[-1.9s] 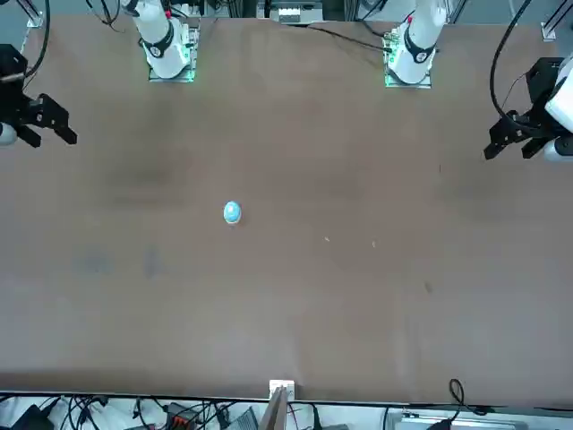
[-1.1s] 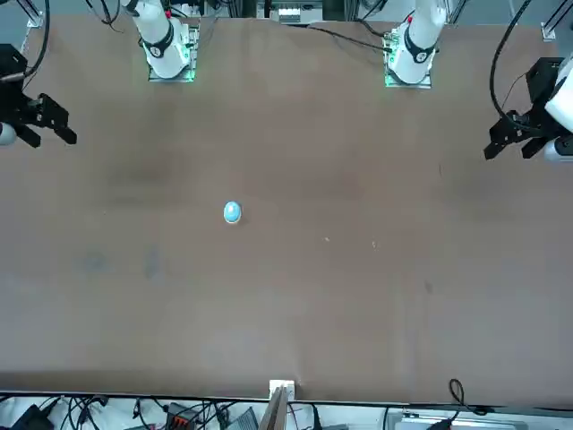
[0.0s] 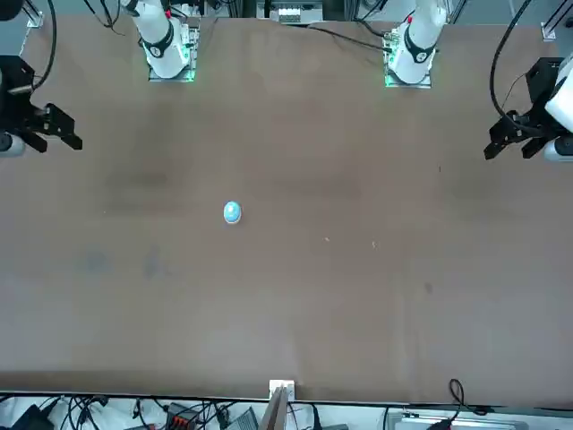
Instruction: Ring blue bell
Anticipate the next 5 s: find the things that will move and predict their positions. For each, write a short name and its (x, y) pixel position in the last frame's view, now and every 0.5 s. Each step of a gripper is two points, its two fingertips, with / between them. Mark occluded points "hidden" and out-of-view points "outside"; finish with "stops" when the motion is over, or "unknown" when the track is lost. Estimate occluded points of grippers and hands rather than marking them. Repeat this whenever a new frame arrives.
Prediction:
left gripper: (80, 147)/(45, 150) (81, 154)/(55, 156) (76, 154)/(60, 155) (76, 155)/(68, 156) (98, 160)/(93, 161) (151, 171)/(147, 173) (197, 189)/(194, 190) (226, 200)/(223, 201) (231, 203)/(229, 204) (236, 206)/(233, 207) (236, 208)/(233, 209)

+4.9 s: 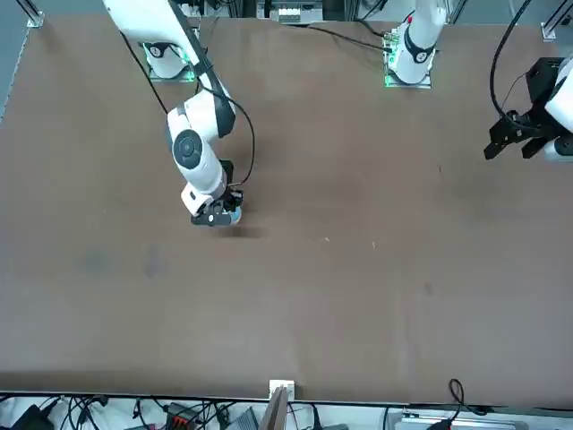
left gripper: (236, 208)/(234, 209) (235, 209)/(233, 210) (235, 210)/(233, 211) (235, 209)/(233, 210) (235, 209)/(232, 210) (236, 211)/(234, 212) (236, 211)/(234, 212) (236, 211)/(234, 212) (233, 208)/(231, 209) (227, 202)/(225, 203) (207, 192)/(203, 193)

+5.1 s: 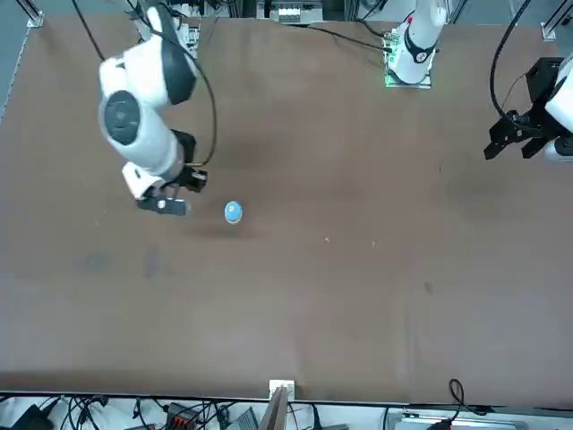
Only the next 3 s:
left gripper: (201, 189)/(198, 191) (160, 188)/(157, 189) (110, 176)/(107, 177) (81, 168)/(77, 169) (79, 159)/(58, 161) (82, 142)/(47, 144) (83, 149)/(47, 150)

